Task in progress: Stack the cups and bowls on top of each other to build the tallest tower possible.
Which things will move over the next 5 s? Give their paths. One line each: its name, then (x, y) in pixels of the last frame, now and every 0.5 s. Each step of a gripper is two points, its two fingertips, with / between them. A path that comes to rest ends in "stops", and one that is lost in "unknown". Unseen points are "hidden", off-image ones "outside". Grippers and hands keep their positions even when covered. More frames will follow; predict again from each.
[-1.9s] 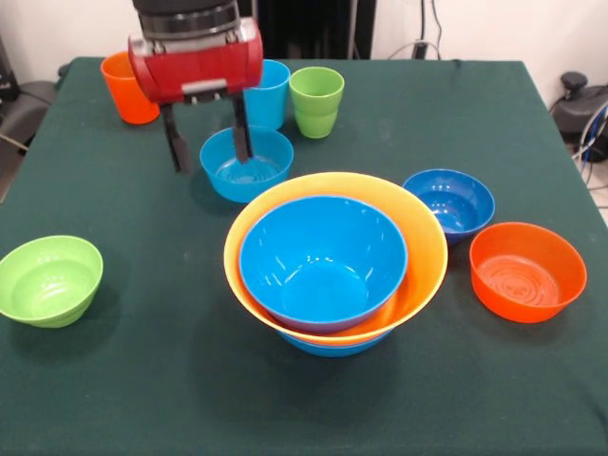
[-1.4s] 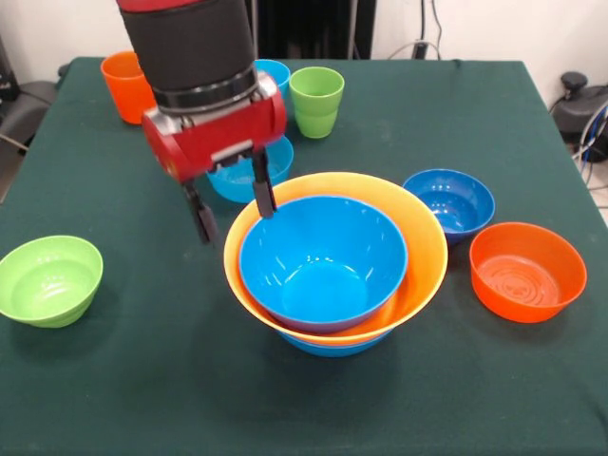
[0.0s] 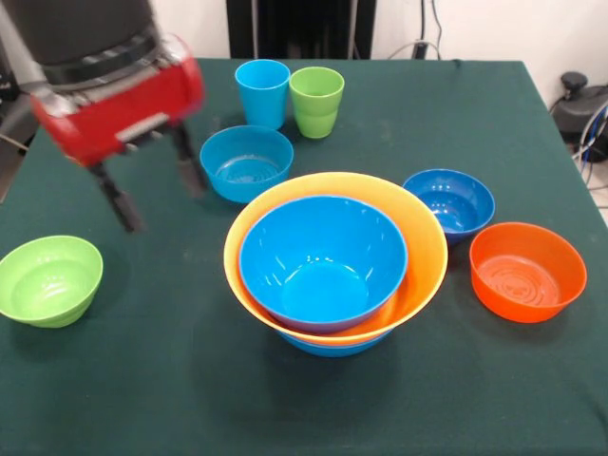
gripper: (199, 195)/(154, 222) (71, 168)/(14, 191) outside outside (64, 156)/(6, 161) (121, 164)/(75, 172) (149, 173)/(109, 181) (146, 178)/(106, 186) (109, 148)/(67, 153) (113, 105)/(72, 108) (140, 103)/(101, 107)

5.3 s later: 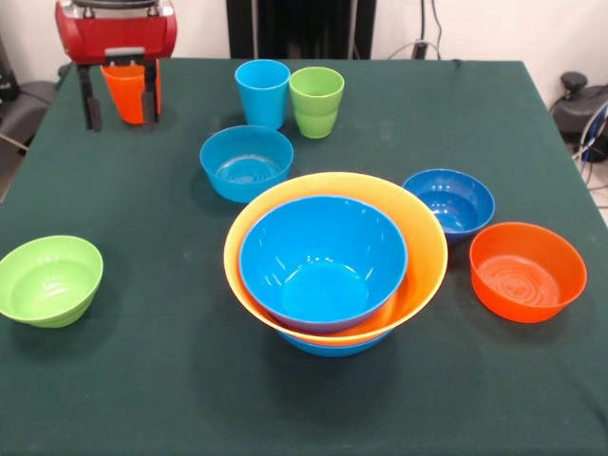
stack of nested bowls: (335, 262) (335, 262) (335, 262) (335, 262) (335, 262) (349, 260) stops
gripper: (150, 121)/(109, 125) (123, 172)/(74, 179) (95, 214)/(39, 223) (123, 267)/(68, 278) (210, 295)/(165, 310) (244, 307)/(199, 323) (211, 301)/(160, 317) (144, 274)/(85, 287) (96, 257)/(32, 267) (96, 267)/(36, 277) (145, 286)/(92, 299)

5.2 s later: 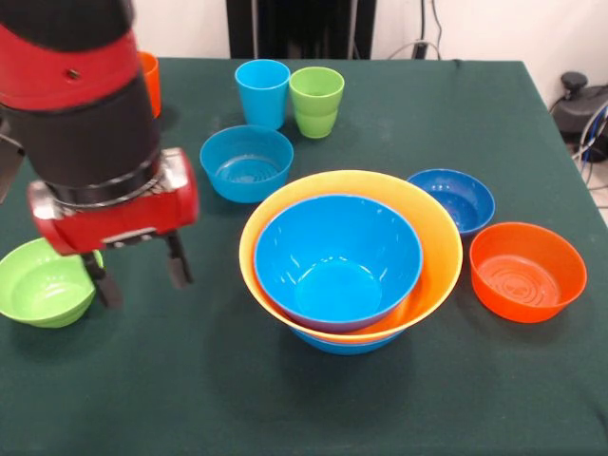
gripper: (178, 286)/(127, 300) (225, 286)/(176, 301) (180, 307)/(122, 320) (96, 327)/(27, 338) outside outside outside (115, 306)/(38, 321) (166, 236)/(101, 249) (148, 227)/(84, 239) (161, 248)/(103, 260)

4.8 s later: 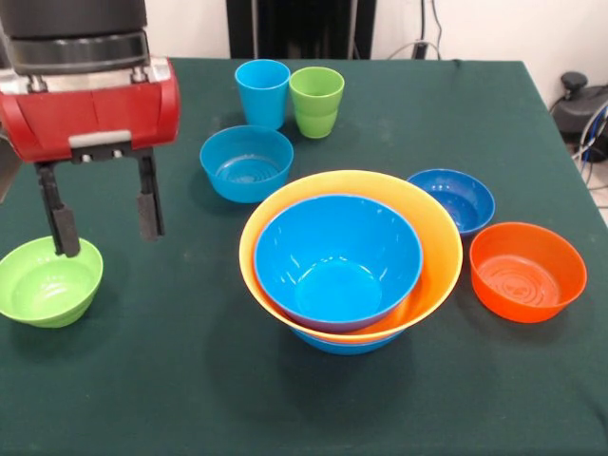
gripper: (151, 236)/(90, 248) (175, 273)/(122, 286) (187, 304)/(137, 317) (165, 285)/(112, 298) (80, 221)/(22, 229) (96, 166)/(42, 172) (142, 139)/(93, 146) (156, 144)/(110, 152) (156, 164)/(109, 172) (118, 184)/(67, 192) (78, 209)/(21, 217)

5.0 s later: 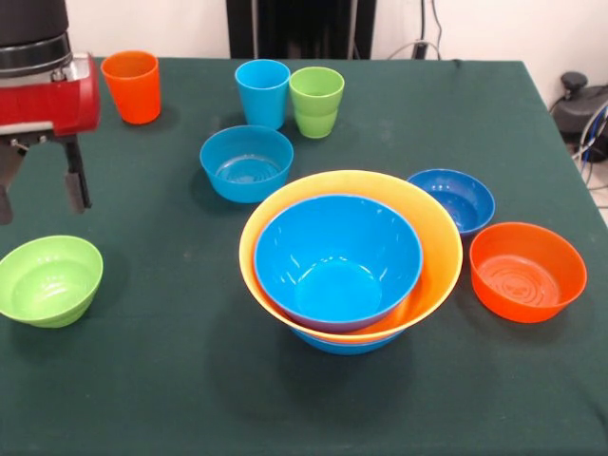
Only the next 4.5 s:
gripper: (78, 209)/(21, 217) (99, 224)/(45, 234) (131, 224)/(79, 235) (182, 235)/(134, 248) (178, 272)/(131, 285) (142, 295)/(94, 308) (115, 283)/(63, 294) (110, 236)/(55, 248) (161, 217)/(112, 229) (218, 187)/(177, 202)

